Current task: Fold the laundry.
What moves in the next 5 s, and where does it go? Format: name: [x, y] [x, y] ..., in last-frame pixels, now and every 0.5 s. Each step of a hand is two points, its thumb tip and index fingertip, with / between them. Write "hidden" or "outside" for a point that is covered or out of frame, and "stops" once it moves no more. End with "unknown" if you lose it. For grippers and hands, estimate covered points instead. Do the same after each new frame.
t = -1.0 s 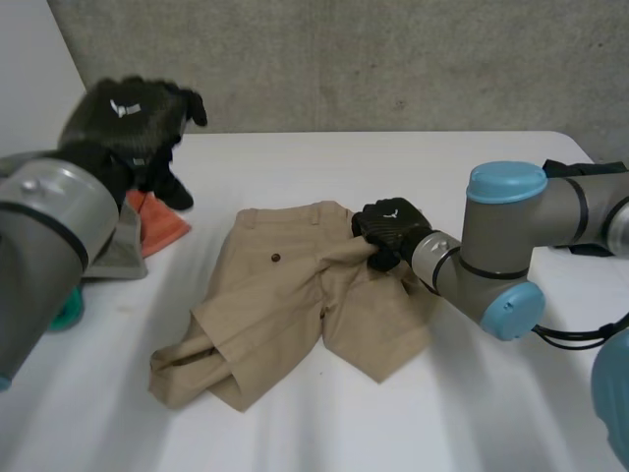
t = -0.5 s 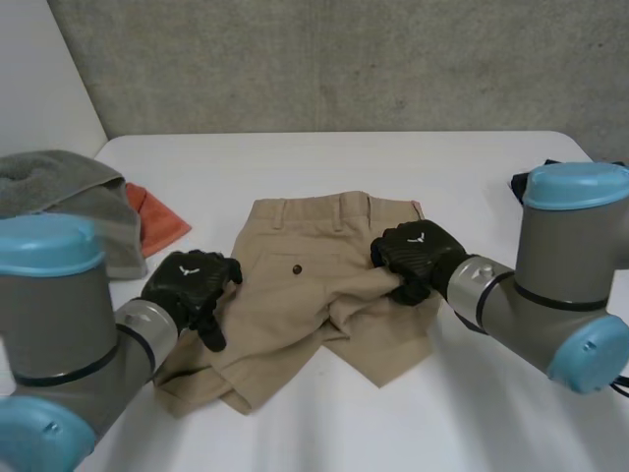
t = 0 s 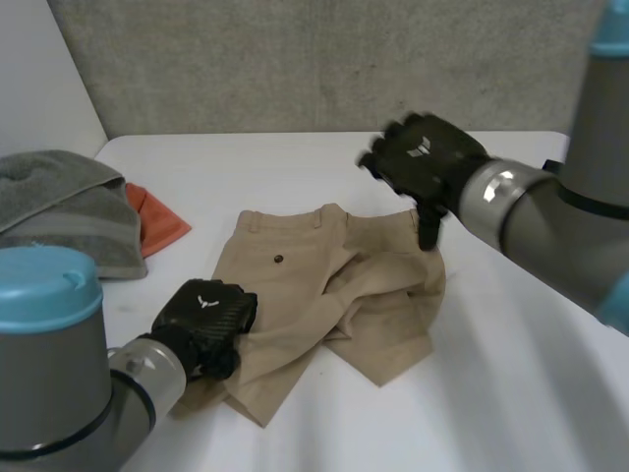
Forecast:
khaki shorts: [310, 300] [316, 280] [325, 268] [346, 292] [357, 302] [353, 289] [401, 98] [399, 215] [374, 248] [326, 283] [303, 91]
left robot hand: [230, 368]/[250, 323] [219, 300]/[236, 260] [208, 250]/[224, 208] [197, 269]/[216, 198] [199, 266]/[218, 187] [219, 228]/[237, 176] outside [254, 265]/[264, 207] [270, 280]/[275, 218] [215, 242]/[217, 208] outside
right robot hand: [427, 245]/[362, 163] [410, 209]/[368, 157] [403, 185]/[376, 150] [436, 206]/[387, 139] [441, 213]/[390, 137] [405, 199]/[382, 149] outside [429, 221]/[409, 183] [426, 209]/[405, 177] [472, 237]/[443, 210] outside

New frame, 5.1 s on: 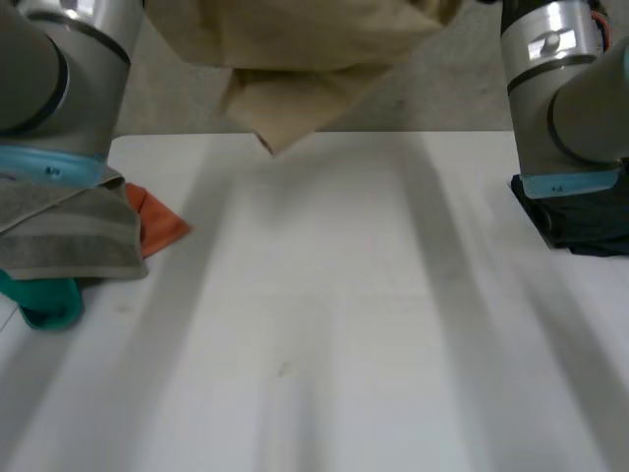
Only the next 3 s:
khaki shorts: [300, 41] [341, 237] [346, 228] [333, 173] [328, 156] [322, 138] [336, 241]
left robot hand: outside [256, 274]/[271, 238] [247, 259]/[265, 218] [219, 163]/[237, 116] [220, 175]/[237, 136] [222, 188]/[238, 155] [203, 301]/[221, 251]
right robot hand: outside [450, 267]/[423, 212] [460, 248]/[424, 184] [484, 120]/[458, 84] [465, 144]/[443, 112] [446, 168]/[428, 140] [451, 283]/[433, 254]

